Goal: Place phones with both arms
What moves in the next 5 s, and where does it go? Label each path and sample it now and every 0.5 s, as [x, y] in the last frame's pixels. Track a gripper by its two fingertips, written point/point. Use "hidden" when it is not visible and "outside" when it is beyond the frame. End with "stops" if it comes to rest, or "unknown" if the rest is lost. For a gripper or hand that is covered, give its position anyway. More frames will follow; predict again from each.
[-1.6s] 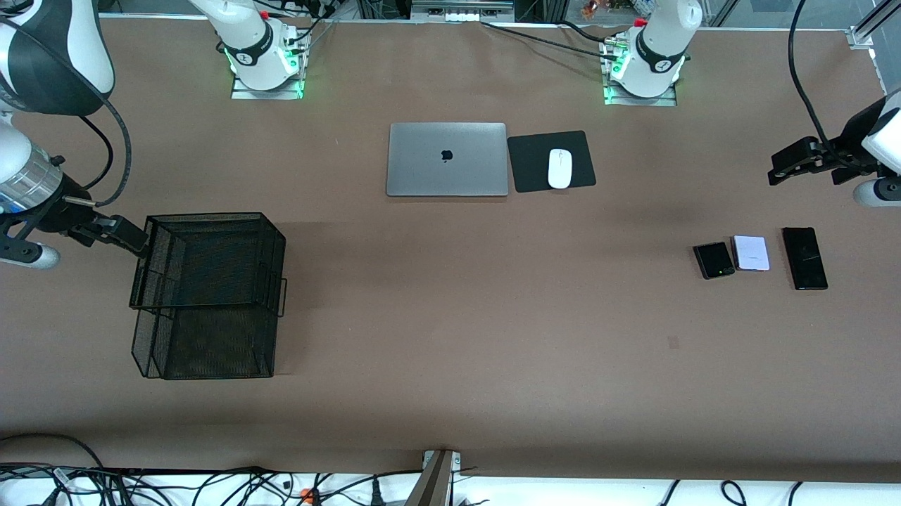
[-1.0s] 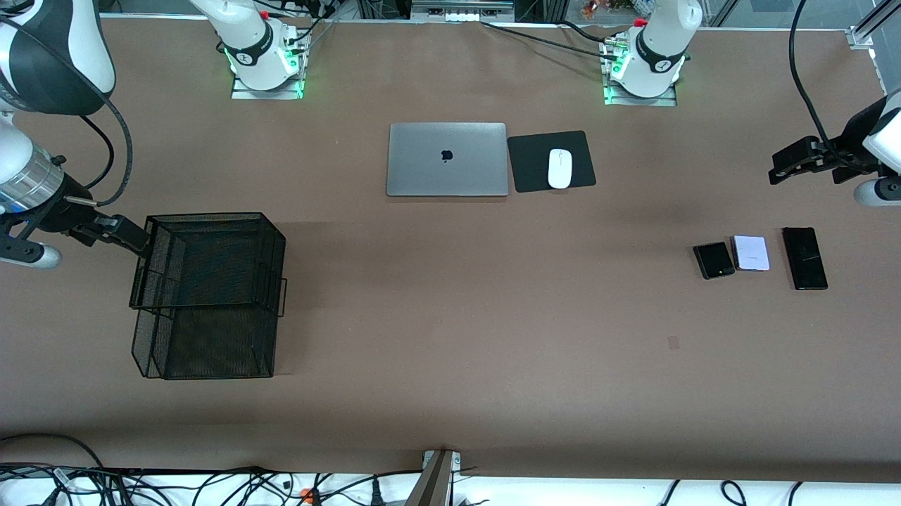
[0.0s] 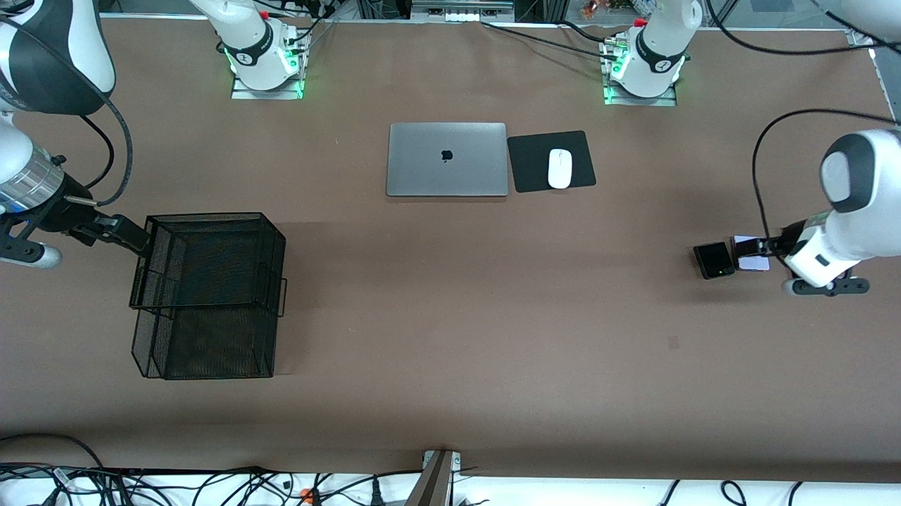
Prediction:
small black folded phone: [714, 260] [714, 260] [714, 260] [714, 260] [713, 262] [710, 265] [708, 268] [679, 284] [664, 293] [666, 295] [634, 292]
robot's left gripper: [739, 252]/[781, 251] [721, 267]/[760, 264] [709, 266]/[743, 259] [699, 265]/[732, 256] [695, 267]/[727, 257] [699, 268]/[724, 259] [693, 275]/[720, 264] [674, 293]/[703, 281] [647, 300]/[676, 289] [651, 301]/[680, 289] [630, 299]/[659, 288]

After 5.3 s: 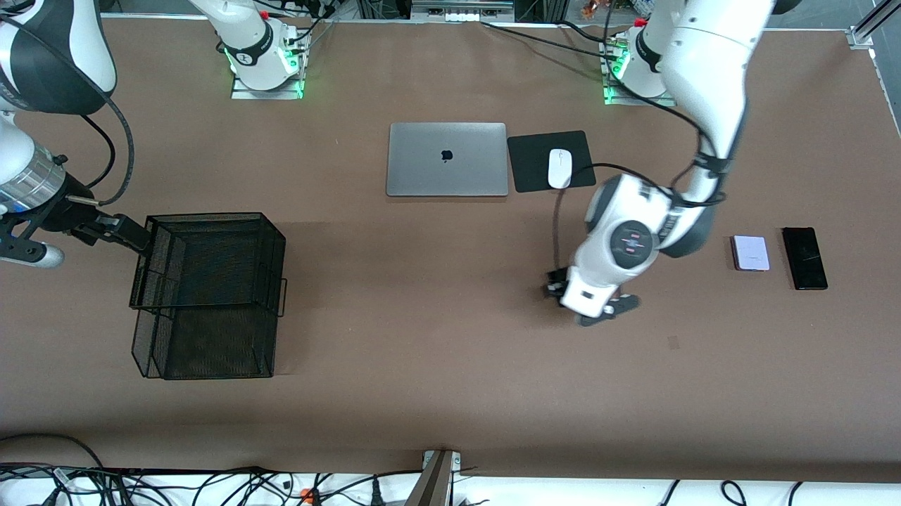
small black folded phone: [566, 287] hidden [436, 278] stops
robot's left gripper: [554, 291]/[583, 280] [469, 269]/[500, 263] [419, 278]/[449, 275] [420, 283]/[451, 280] [440, 293]/[477, 284] [543, 290]/[584, 284] [678, 277]/[722, 284] [752, 268]/[795, 276] [741, 258]/[778, 260] [740, 255]/[775, 252] [737, 255]/[771, 252]
robot's right gripper: [96, 242]/[146, 253] [96, 242]/[146, 253] [96, 242]/[146, 253] [98, 240]/[147, 251] [100, 237]/[149, 248] [99, 234]/[148, 245] [99, 234]/[149, 245] [128, 236]/[178, 243] [244, 249]/[289, 256] [374, 264]/[415, 272] [407, 279]/[445, 282]

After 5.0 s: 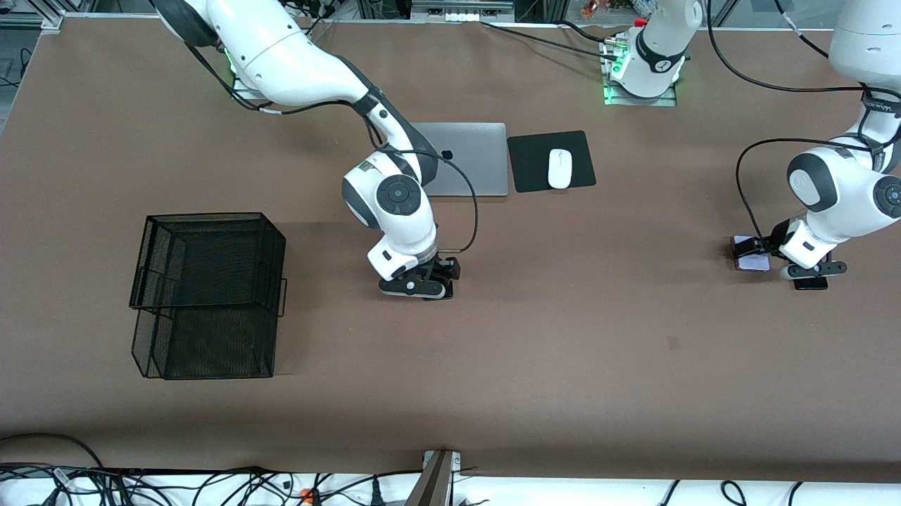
small black folded phone: [436, 281] [436, 281] [436, 281] [436, 281] [436, 281] [430, 290] [361, 301] [235, 306] [195, 297] [183, 284] [170, 272]
lavender folded phone: [750, 253] [750, 253] [750, 253] [750, 256] [742, 270] [673, 288] [625, 289] hidden hidden hidden hidden
robot's left gripper: [737, 255]/[771, 252] [734, 256]/[768, 253] [734, 257]/[764, 254] [733, 258]/[762, 255] [732, 273]/[762, 267] [652, 296]/[681, 286] [610, 295]/[639, 283] [523, 289]/[554, 278] [454, 280]/[487, 274] [432, 269]/[464, 265] [433, 272]/[464, 267]
robot's right gripper: [407, 279]/[445, 282] [412, 279]/[449, 280] [414, 279]/[451, 279] [416, 279]/[452, 278] [419, 281]/[449, 279] [416, 287]/[446, 285] [348, 297]/[383, 299] [209, 299]/[248, 302] [159, 295]/[199, 298] [161, 278]/[197, 284] [156, 261]/[191, 265]

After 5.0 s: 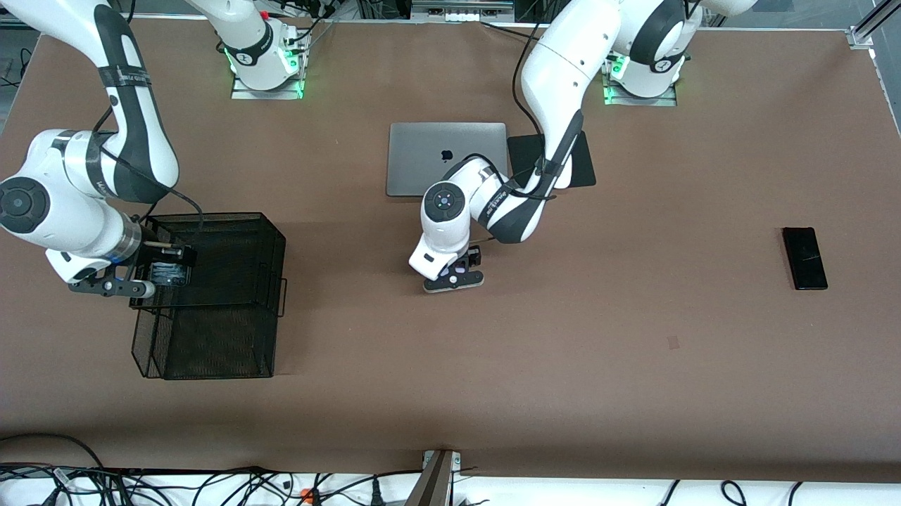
robot's left gripper: [433, 272]/[464, 267] [430, 276]/[465, 269] [457, 286]/[494, 274] [552, 281]/[595, 273] [698, 280]/[743, 286] [798, 275]/[844, 286] [814, 270]/[856, 277] [803, 268]/[839, 271] [793, 266]/[828, 267] stops
robot's right gripper: [155, 260]/[190, 263] [156, 255]/[189, 257] [148, 259]/[188, 262] [145, 265]/[187, 270] [209, 264]/[251, 272] [323, 274]/[365, 280] [406, 290]/[445, 292] [420, 291]/[459, 290] [428, 283]/[465, 281] [429, 274]/[466, 271] [430, 270]/[466, 267]

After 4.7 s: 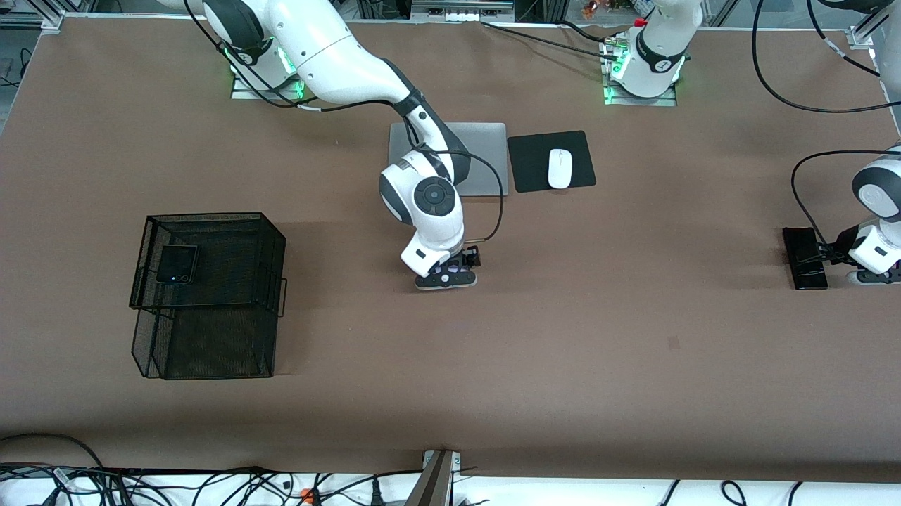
lavender folded phone: [450, 268] [446, 272] [442, 276] [417, 286] [294, 314] [205, 325] [180, 328] [191, 328] [201, 329] stops
long black smartphone: [804, 259] [805, 258] [807, 257] [807, 256] [807, 256] [807, 256] [807, 257] [808, 258] [808, 257] [810, 260] [772, 278]
robot's left gripper: [797, 262]/[832, 261] [796, 262]/[830, 260] [796, 261]/[831, 260] [796, 263]/[829, 259] [792, 261]/[825, 256] [789, 257]/[821, 252] [791, 258]/[820, 253] [793, 258]/[819, 253] [794, 259]/[820, 252] [798, 257]/[823, 252] [773, 279]/[800, 272]
robot's right gripper: [429, 272]/[465, 270] [430, 270]/[465, 267] [429, 271]/[461, 267] [402, 285]/[436, 283] [269, 306]/[312, 309] [156, 323]/[201, 325] [167, 323]/[204, 326] [176, 323]/[211, 326] [186, 321]/[219, 325] [181, 323]/[219, 327] [165, 328]/[207, 328]

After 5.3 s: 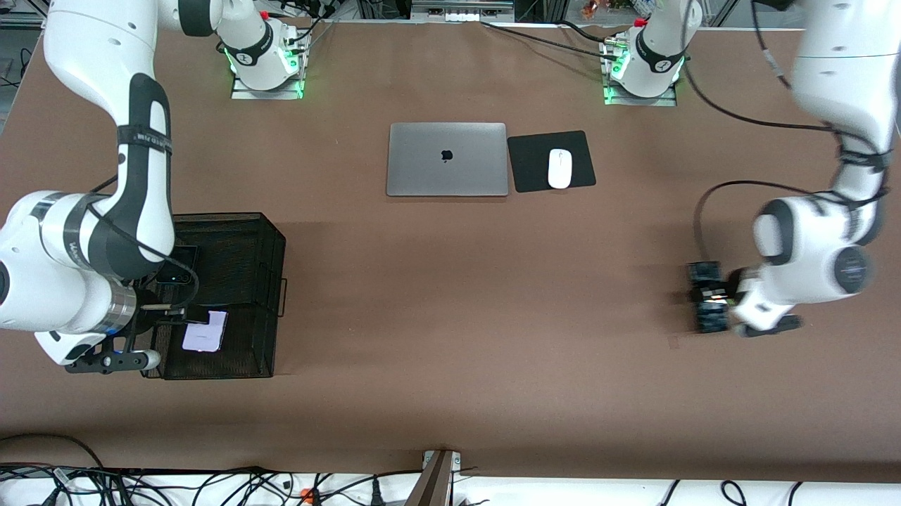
long black smartphone: [708, 297] [603, 292] [512, 284] [473, 279] [435, 274] [424, 274] stops
robot's left gripper: [694, 296]/[723, 290] [592, 294]/[622, 287] [476, 276]/[508, 271] [410, 269]/[441, 265] [406, 269]/[435, 265] [411, 281]/[446, 270] [490, 302]/[529, 284] [660, 301]/[707, 286] [759, 254]/[811, 248] [746, 203]/[798, 207] [746, 184]/[800, 189]
robot's right gripper: [161, 321]/[205, 319] [222, 295]/[268, 300] [254, 284]/[300, 291] [277, 278]/[323, 284] [284, 276]/[330, 281] [284, 276]/[330, 282] [328, 268]/[374, 270] [401, 278]/[441, 276] [403, 273]/[439, 266] stops

